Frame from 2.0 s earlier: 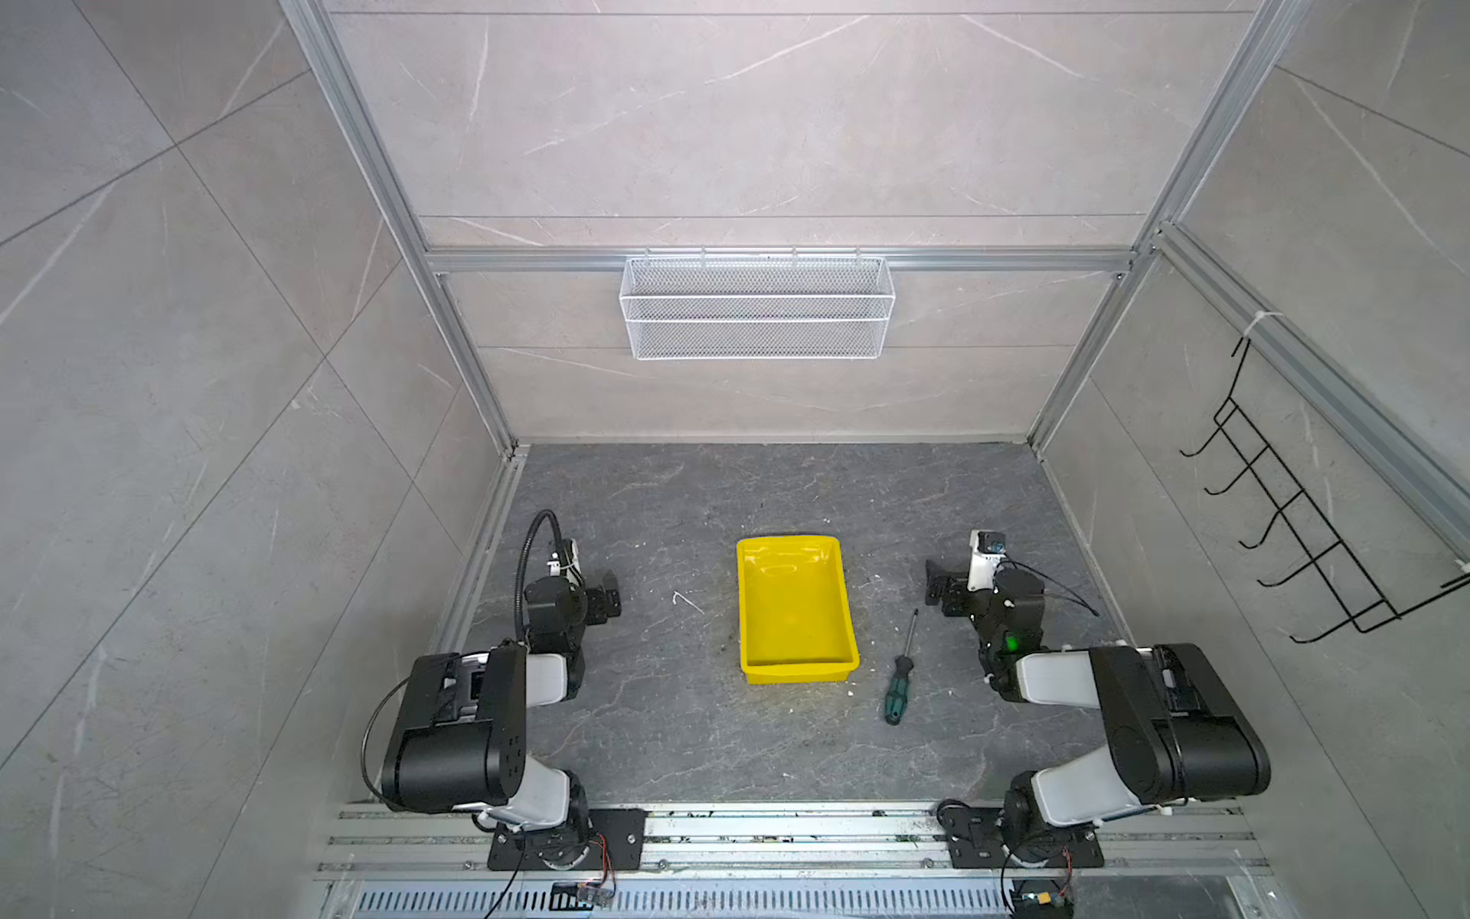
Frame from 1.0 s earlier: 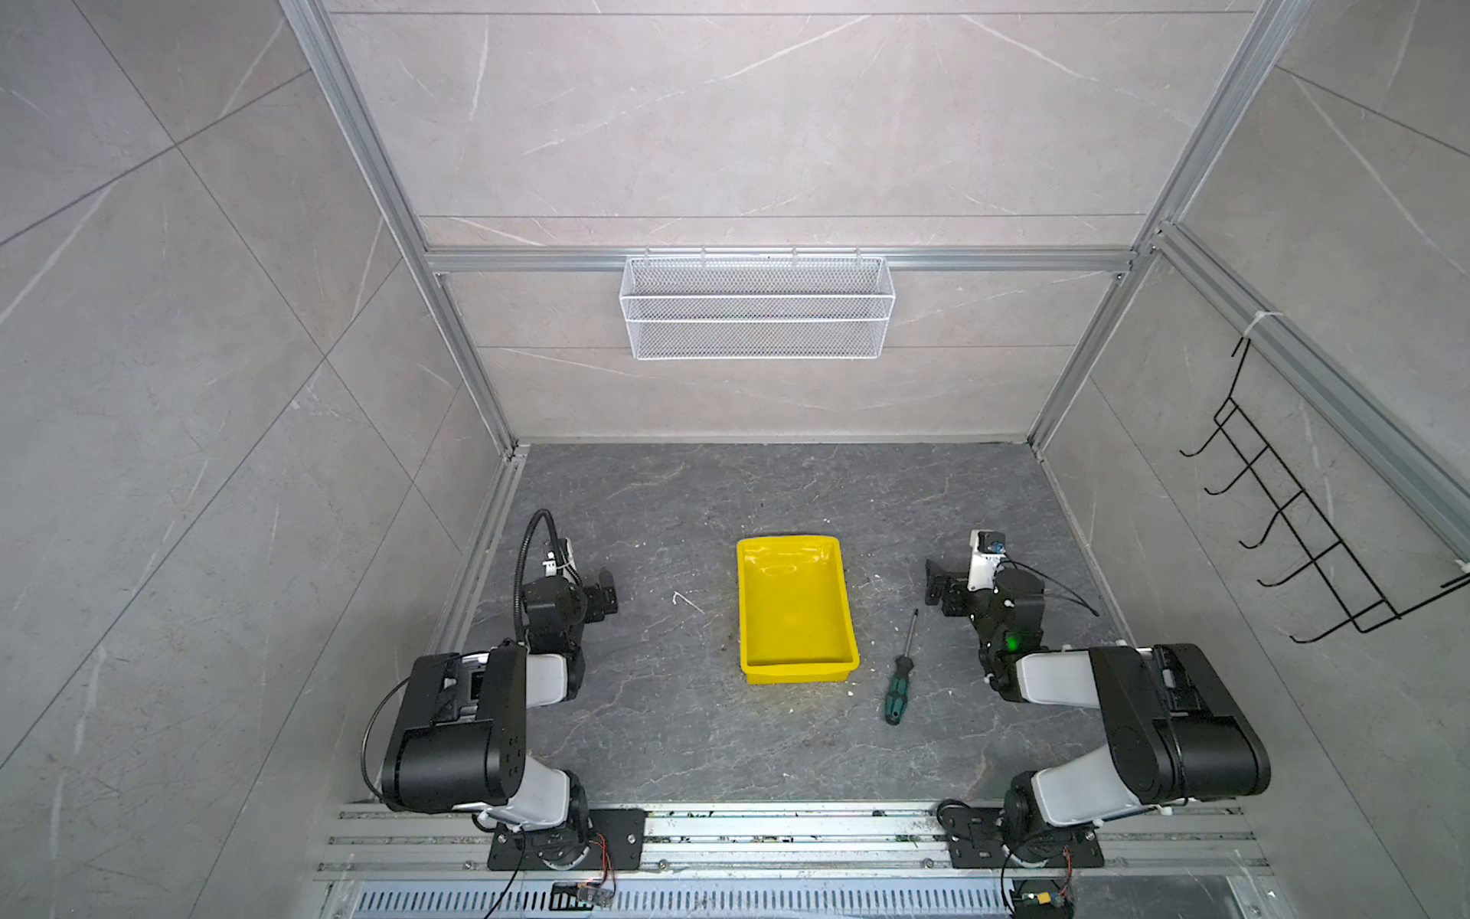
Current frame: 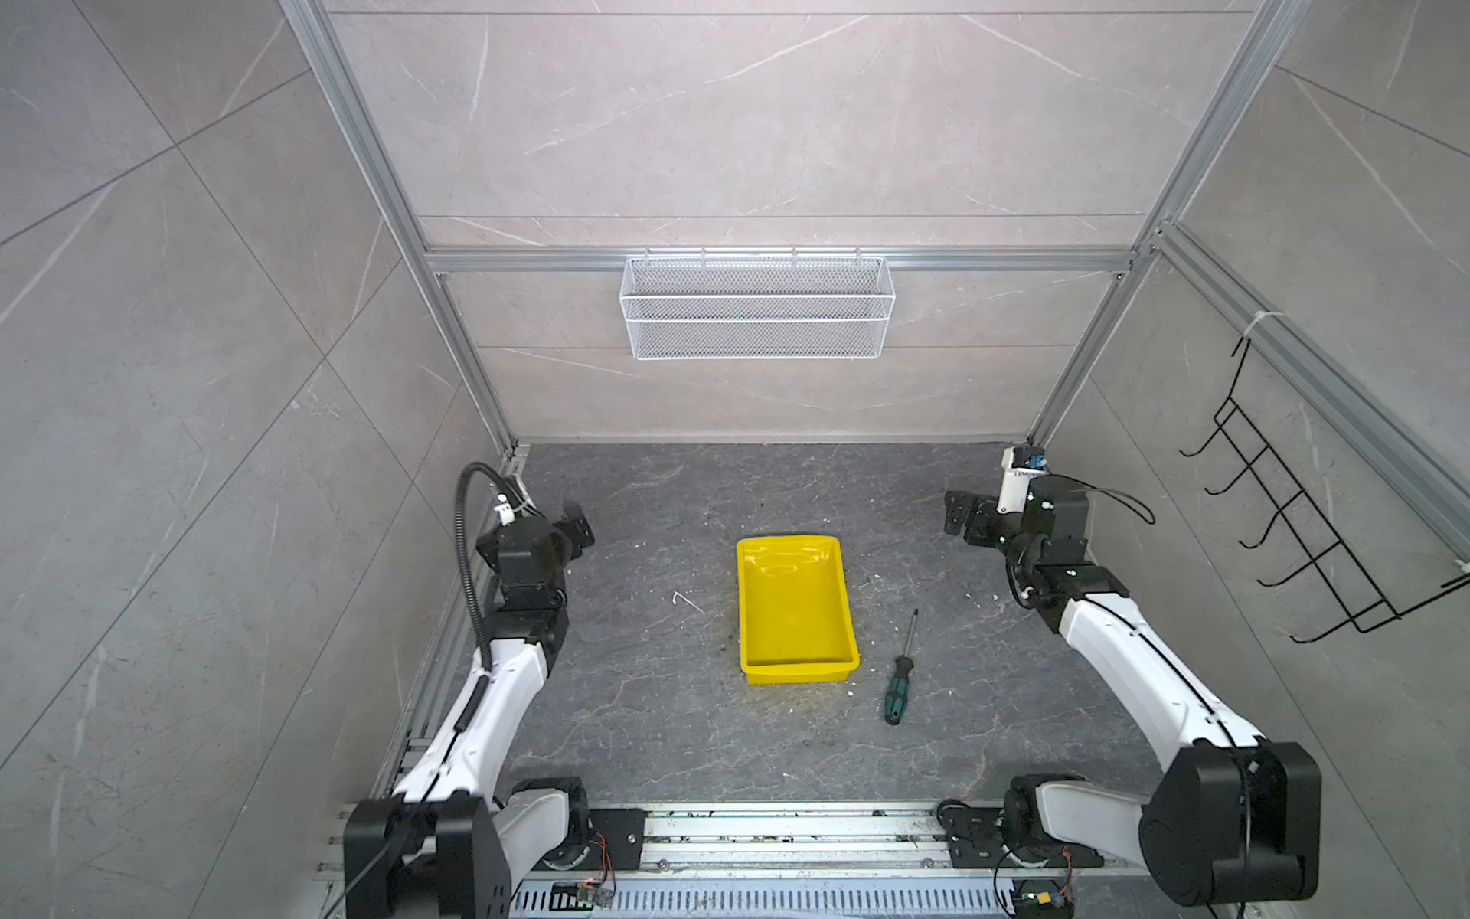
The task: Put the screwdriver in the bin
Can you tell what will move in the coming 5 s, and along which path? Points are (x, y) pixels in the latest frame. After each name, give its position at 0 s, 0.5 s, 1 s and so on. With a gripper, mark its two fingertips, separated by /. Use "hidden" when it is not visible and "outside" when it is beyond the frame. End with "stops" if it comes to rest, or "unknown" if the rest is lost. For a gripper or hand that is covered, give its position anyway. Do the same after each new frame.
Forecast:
green-handled screwdriver: (900, 673) (900, 673) (900, 673) (900, 673) (900, 673) (900, 673) (904, 677) (907, 678) (912, 665) (883, 605) (817, 576)
left gripper: (590, 540)/(574, 508) (602, 526)/(583, 492) (621, 556)/(608, 521) (622, 561)/(611, 526) (620, 563)/(606, 528) (616, 565)/(604, 528) (619, 567)/(606, 530) (621, 568)/(609, 533) (625, 570)/(614, 533) (625, 568)/(614, 534) (617, 562)/(604, 526)
right gripper: (949, 531)/(949, 496) (955, 583)/(949, 554) (941, 636)/(930, 612) (923, 671)/(912, 650) (889, 678)/(898, 652) (891, 680)/(900, 659) (895, 682)/(906, 670) (897, 683)/(909, 673) (903, 672)/(915, 663) (874, 615)/(888, 608) (808, 587)/(824, 580)

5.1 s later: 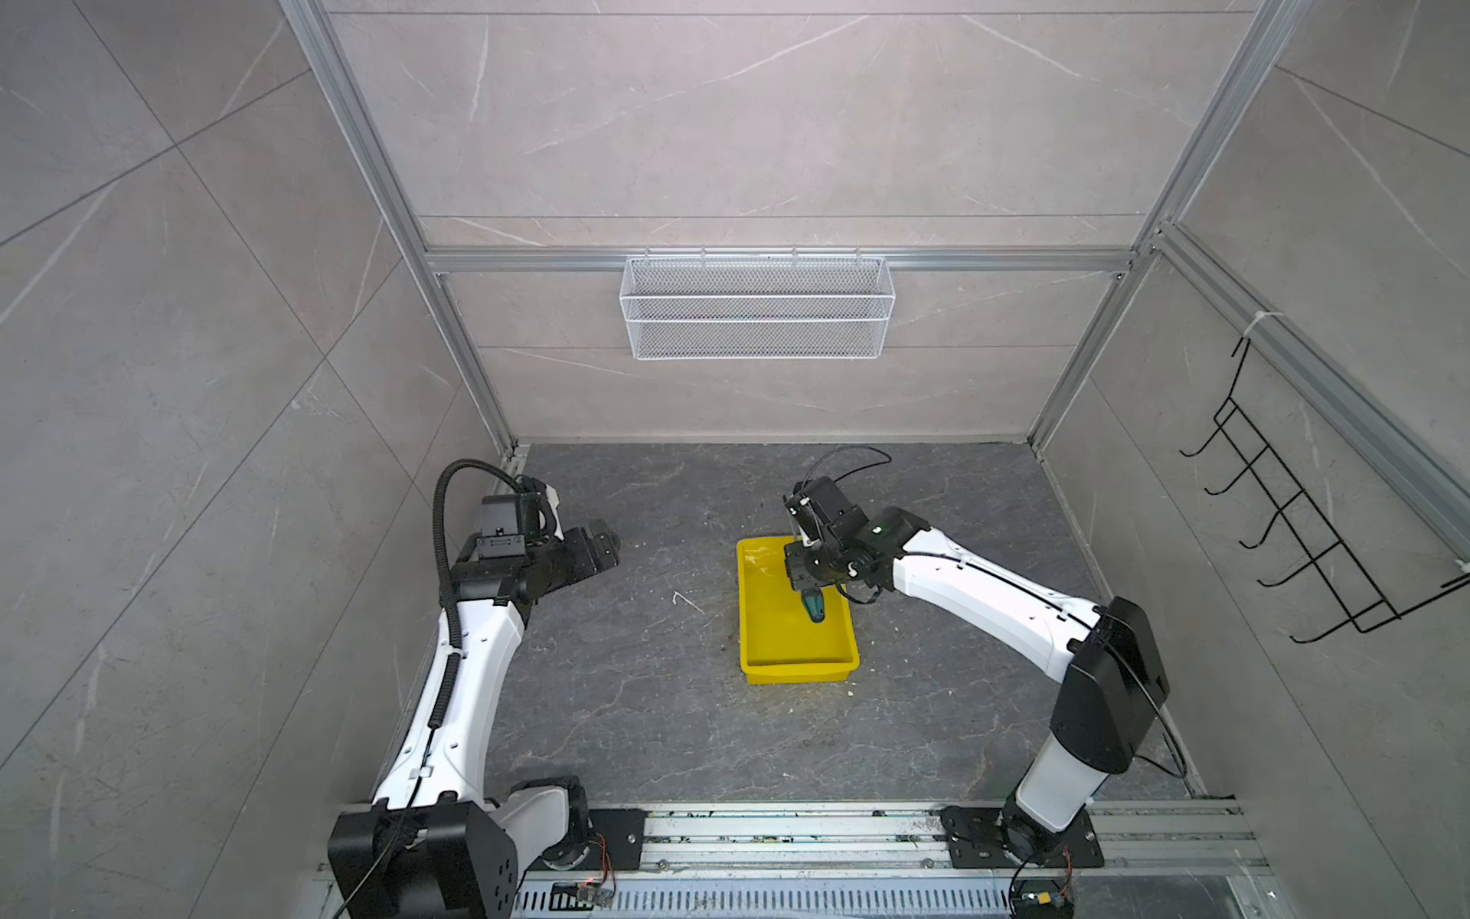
green-handled screwdriver: (804, 570) (794, 586) (790, 609) (789, 618) stops
left gripper: (616, 561)/(602, 524) (613, 563)/(601, 528) (613, 565)/(599, 528) (613, 565)/(599, 528) (613, 565)/(599, 528) (613, 569)/(599, 533) (620, 578)/(607, 544) (634, 611)/(626, 579) (626, 619)/(621, 588) stops
right gripper: (795, 581)/(811, 574) (785, 597)/(801, 590) (783, 618)/(799, 611) (782, 628)/(798, 617) (779, 619)/(791, 599) (802, 607)/(794, 574) (843, 595)/(838, 557) (915, 596)/(918, 562) (936, 599)/(940, 566) stops

